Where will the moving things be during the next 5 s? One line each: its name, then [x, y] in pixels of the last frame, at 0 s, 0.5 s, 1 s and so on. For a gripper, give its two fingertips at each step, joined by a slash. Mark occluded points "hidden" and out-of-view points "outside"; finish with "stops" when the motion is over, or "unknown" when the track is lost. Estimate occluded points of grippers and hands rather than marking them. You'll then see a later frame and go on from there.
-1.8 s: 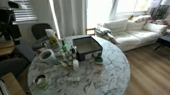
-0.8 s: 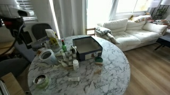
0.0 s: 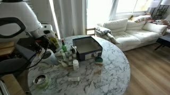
translucent plastic container: [49, 58] [49, 58] [49, 58] [49, 58] [49, 58] [49, 58] [50, 58] [51, 58] [51, 58] [57, 56] [59, 55]
clear cup with blue and green print: [48, 56] [48, 56] [48, 56] [48, 56] [48, 56] [48, 57] [49, 57] [50, 57] [50, 57] [56, 55] [58, 55]
gripper: [55, 52]/[47, 49] [56, 53]/[47, 49] [55, 55]/[47, 51] [55, 56]/[49, 54] [55, 57]/[49, 55] [55, 58]/[49, 56] [53, 58]/[52, 58] [54, 56]/[52, 56] [53, 56]/[53, 56] [57, 52]/[57, 52] [58, 49]/[58, 49]

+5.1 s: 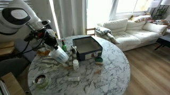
translucent plastic container: [59, 55] [58, 55] [57, 55] [56, 56] [57, 56] [58, 55] [59, 56] [60, 55] [61, 53] [62, 50] [62, 51]
clear cup with blue and green print: [58, 55] [57, 55] [56, 55] [55, 55] [56, 55] [57, 55] [58, 56] [59, 54] [60, 53] [61, 50] [61, 51]
gripper: [57, 49]/[57, 49] [55, 48]/[54, 49] [55, 49]/[54, 49] [53, 49]/[53, 49] [53, 48]/[52, 49] [53, 49]/[53, 49] [53, 50]/[53, 50] [53, 50]/[53, 50] [55, 47]/[55, 47] [55, 44]/[55, 44] [55, 45]/[55, 46]

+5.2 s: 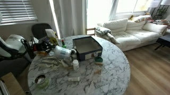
translucent plastic container: [62, 53] [59, 59] stops
clear cup with blue and green print: [61, 52] [58, 59] stops
gripper: [55, 45]/[56, 46] [56, 46]/[56, 46] [58, 41]/[59, 46] [60, 40]/[58, 47] [58, 44]/[53, 49] [52, 48]/[46, 53] [49, 51]/[42, 55] [46, 54]/[44, 55] [48, 55]/[45, 57] [49, 56]/[48, 56] [50, 55]/[48, 57]

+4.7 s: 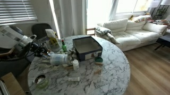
gripper: [50, 55]/[47, 57] [50, 55]/[49, 57] [52, 54]/[49, 57] [52, 56]/[51, 56] [54, 56]/[54, 56] [57, 51]/[57, 52] [59, 47]/[58, 47] [57, 45]/[56, 46] [51, 50]/[46, 52] [49, 54]/[47, 55] [51, 54]/[48, 56]

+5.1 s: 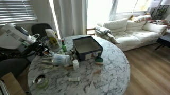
translucent plastic container: [61, 60] [61, 60] [61, 60] [61, 60] [63, 58] [64, 57] [63, 57] [61, 58] [61, 60] [60, 62] [60, 62]
clear cup with blue and green print: [60, 60] [60, 60] [60, 60] [60, 60] [61, 58] [63, 56] [62, 55] [60, 54] [60, 54] [59, 53] [59, 50]
gripper: [52, 54]/[49, 56] [53, 54]/[51, 56] [55, 55]/[53, 56] [56, 55]/[55, 56] [59, 51]/[59, 51] [63, 50]/[63, 51] [64, 50]/[64, 51] [62, 47]/[62, 47] [61, 46]/[60, 45] [62, 47]/[62, 47] [62, 45]/[62, 45]

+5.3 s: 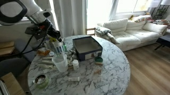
translucent plastic container: [60, 63] [55, 75] [54, 78] [54, 81] [54, 83] stops
clear cup with blue and green print: [59, 48] [53, 45] [48, 48] [44, 51] [40, 54] [36, 56] [30, 61] [28, 66] stops
gripper: [61, 41]/[61, 41] [56, 38]/[56, 38] [51, 41]/[50, 41] [44, 41]/[43, 41] [44, 46]/[43, 46] [40, 49]/[39, 49] [32, 53]/[31, 54] [31, 58]/[30, 59] [39, 56]/[34, 58] [43, 53]/[34, 58] [51, 50]/[42, 55]

